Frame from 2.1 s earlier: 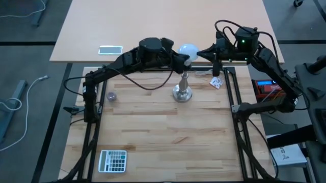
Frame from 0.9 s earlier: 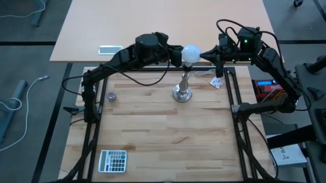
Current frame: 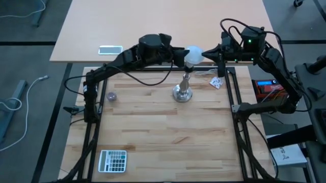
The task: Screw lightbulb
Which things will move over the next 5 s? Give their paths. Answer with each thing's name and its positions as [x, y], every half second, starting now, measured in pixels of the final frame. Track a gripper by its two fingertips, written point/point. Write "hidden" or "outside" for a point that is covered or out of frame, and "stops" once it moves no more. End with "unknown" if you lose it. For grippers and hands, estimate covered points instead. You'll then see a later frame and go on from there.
white light bulb: [193, 56] [190, 54] [189, 54] [189, 54] [188, 54] stops
robot's left gripper: [184, 48]/[189, 50] [184, 44]/[187, 47] [185, 50]/[186, 51] [185, 52]/[185, 52] [186, 53]/[186, 53] [190, 51]/[190, 51] [181, 48]/[181, 48] [175, 44]/[175, 44] [177, 48]/[177, 48] [179, 51]/[179, 51] [180, 50]/[180, 50]
robot's right gripper: [203, 54]/[203, 54] [203, 56]/[203, 56] [201, 56]/[201, 56] [201, 54]/[201, 54] [198, 54]/[198, 54] [195, 55]/[195, 55] [200, 53]/[200, 53] [195, 62]/[195, 62] [193, 63]/[194, 58] [184, 66]/[186, 56] [184, 64]/[185, 57]

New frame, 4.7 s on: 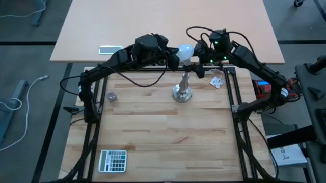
white light bulb: [185, 53] [187, 53] [188, 49] [199, 43] [205, 50] [210, 64] [210, 79] [211, 90] [210, 94] [209, 95] [208, 95]
robot's left gripper: [179, 51]/[179, 51] [182, 47]/[182, 47] [180, 38]/[180, 38] [173, 33]/[175, 34] [172, 34]/[173, 35] [172, 34]/[173, 35] [172, 36]/[173, 37] [171, 35]/[172, 36] stops
robot's right gripper: [183, 66]/[185, 56] [184, 64]/[185, 59] [186, 59]/[186, 54] [195, 51]/[196, 47] [201, 60]/[202, 56] [203, 72]/[205, 70] [205, 84]/[207, 84] [206, 95]/[208, 95] [206, 100]/[209, 100] [205, 101]/[209, 101] [207, 100]/[211, 100]

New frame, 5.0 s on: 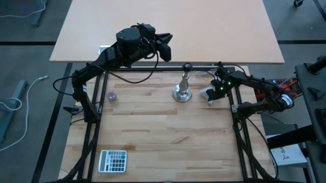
white light bulb: [208, 95] [205, 97] [200, 101] [199, 105] [198, 109] [198, 110] [198, 111] [198, 110] [198, 108] [199, 105] [201, 100]
robot's left gripper: [170, 34]/[171, 35] [170, 34]/[171, 35] [172, 40]/[174, 42] [176, 47]/[177, 48] [150, 55]/[150, 57] [116, 72]/[116, 74] [113, 86]/[112, 88] [117, 90]/[116, 92] [120, 92]/[120, 93] [131, 102]/[131, 103] [134, 105]/[134, 106]
robot's right gripper: [207, 100]/[211, 100] [208, 91]/[212, 89] [215, 69]/[217, 65] [213, 61]/[212, 56] [190, 71]/[189, 67] [188, 88]/[189, 84] [214, 80]/[213, 77] [225, 82]/[225, 81] [218, 89]/[218, 89] [209, 100]/[209, 100] [202, 107]/[202, 107]

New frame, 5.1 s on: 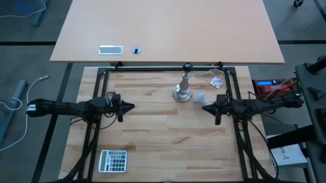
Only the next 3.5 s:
white light bulb: [201, 99] [204, 96] [205, 96] [204, 96] [204, 96] [202, 98] [200, 101] [198, 106]

